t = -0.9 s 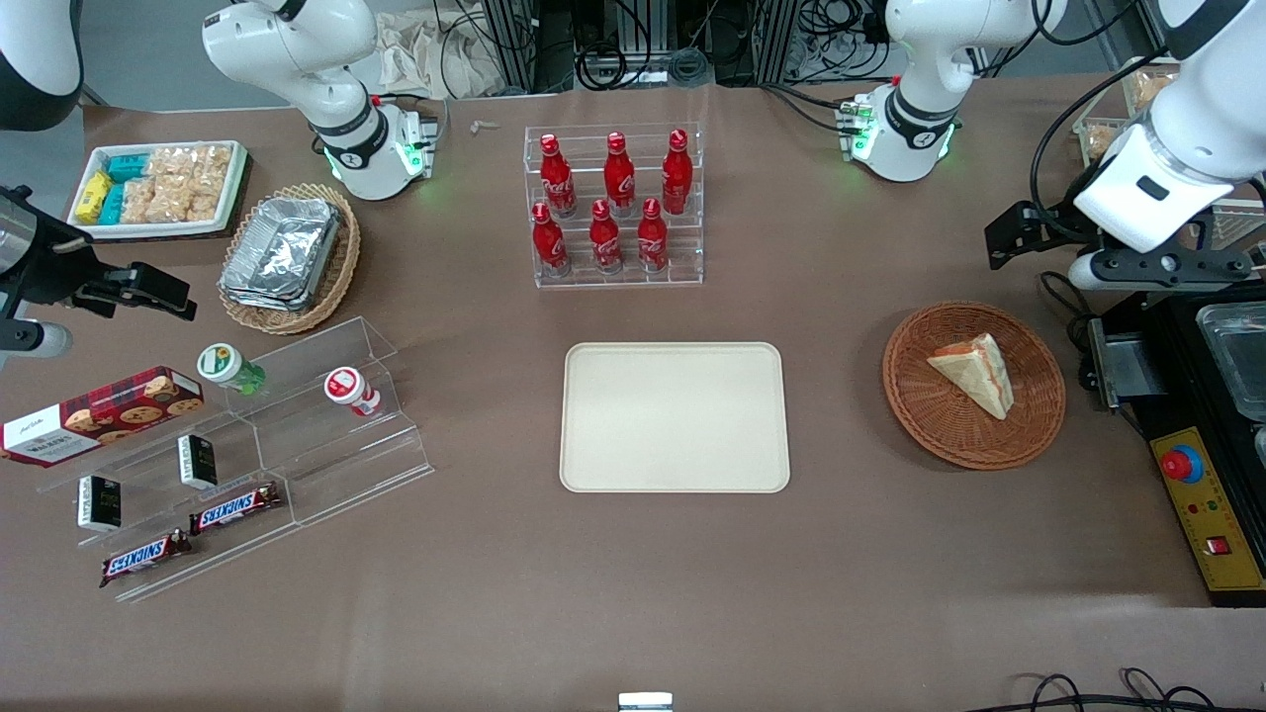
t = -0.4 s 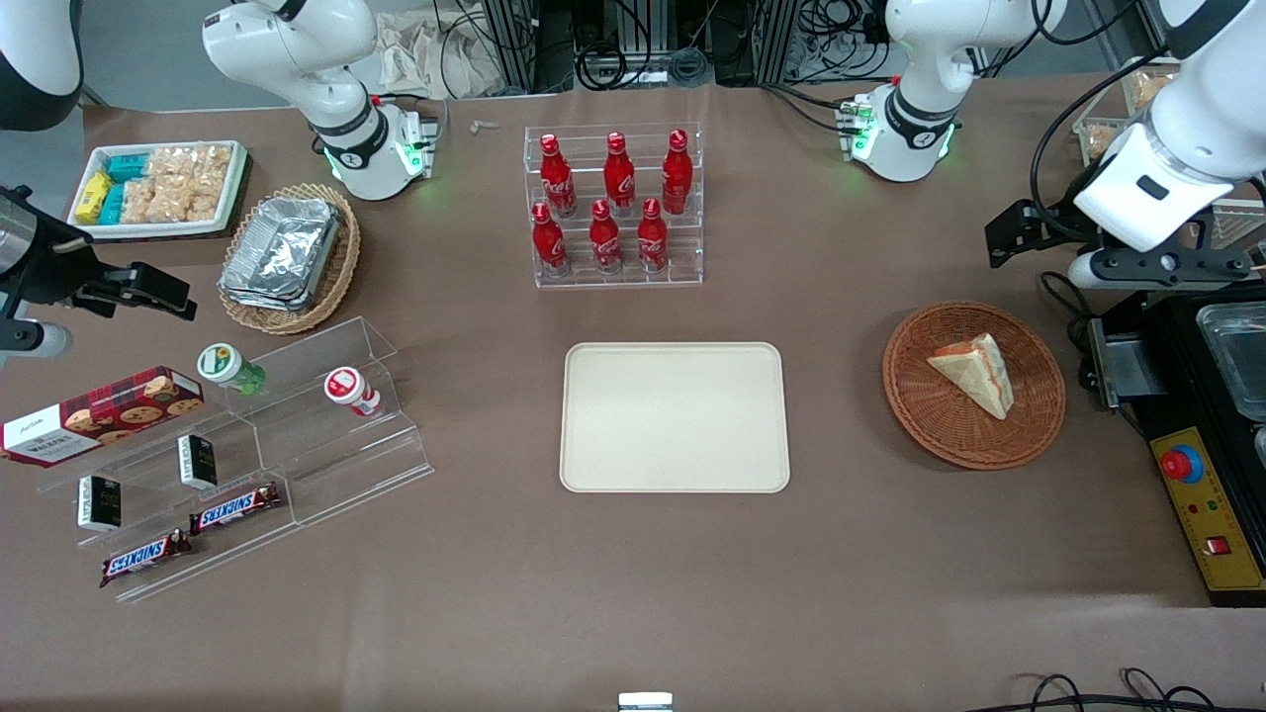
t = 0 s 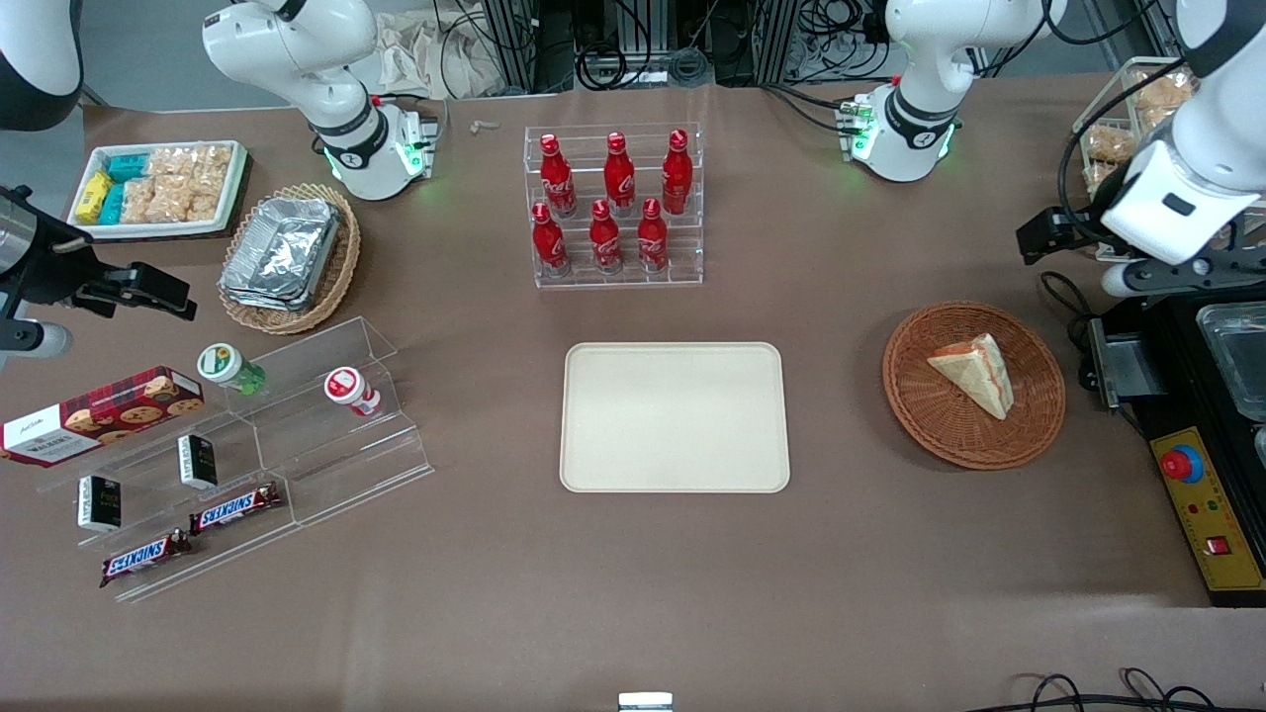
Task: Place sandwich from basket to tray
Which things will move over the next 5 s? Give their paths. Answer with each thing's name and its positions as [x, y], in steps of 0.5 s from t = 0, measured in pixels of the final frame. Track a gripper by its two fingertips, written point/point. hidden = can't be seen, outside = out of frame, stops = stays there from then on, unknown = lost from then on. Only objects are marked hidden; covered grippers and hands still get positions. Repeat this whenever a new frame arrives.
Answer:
triangular sandwich: [975, 372] [975, 372] [975, 372] [975, 372] [975, 372] [975, 372] [987, 360] [1015, 330] [969, 308] [877, 310] [809, 340]
gripper: [1025, 258]/[1106, 249] [1053, 262]/[1117, 237] [1011, 311]/[1057, 277] [977, 353]/[1016, 319] [968, 372]/[1004, 338] [957, 378]/[991, 347] [964, 373]/[979, 359] [999, 331]/[1009, 324] [970, 286]/[984, 282] [861, 278]/[876, 278] [796, 300]/[810, 301]

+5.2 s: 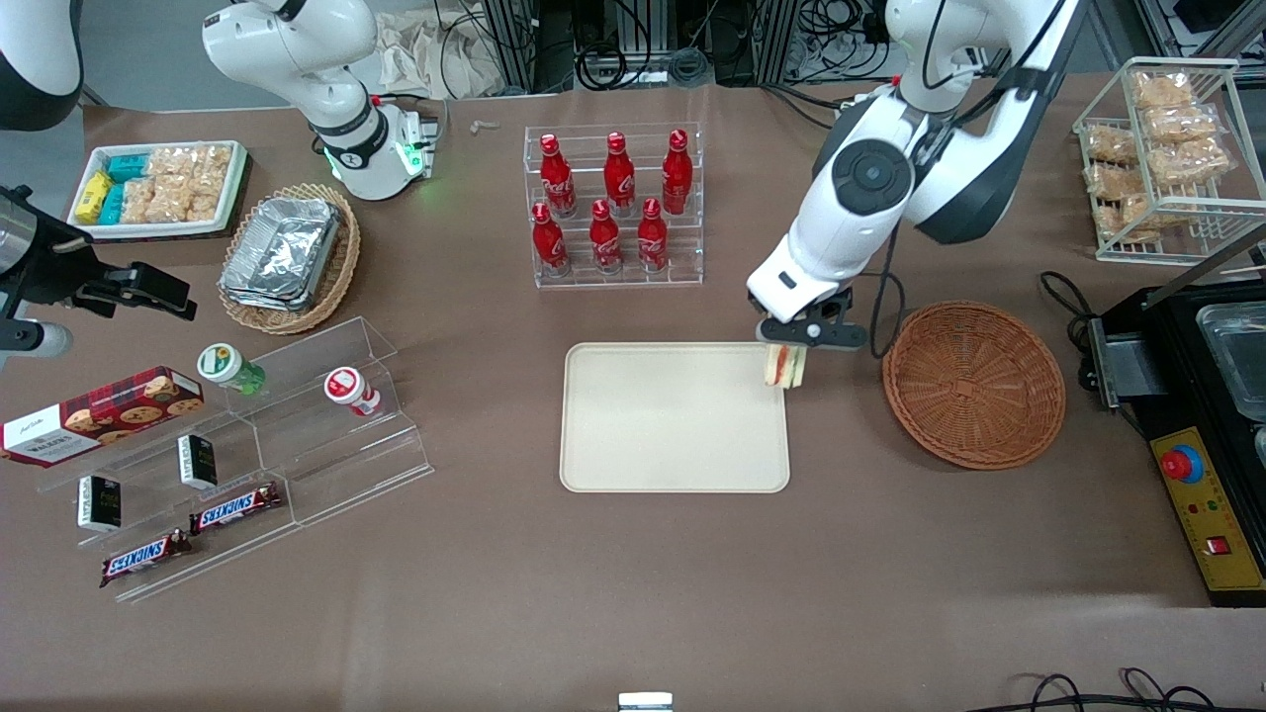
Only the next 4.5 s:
triangular sandwich: [785, 356] [775, 373] [764, 391] [754, 408] stops
gripper: [778, 318]/[792, 319] [760, 354]/[773, 355] [746, 379]/[758, 380] [748, 390]/[760, 391] [745, 393]/[770, 395] [732, 392]/[784, 397] [735, 390]/[794, 387] [783, 336]/[849, 330] [924, 298]/[994, 294] [981, 286]/[1053, 281]

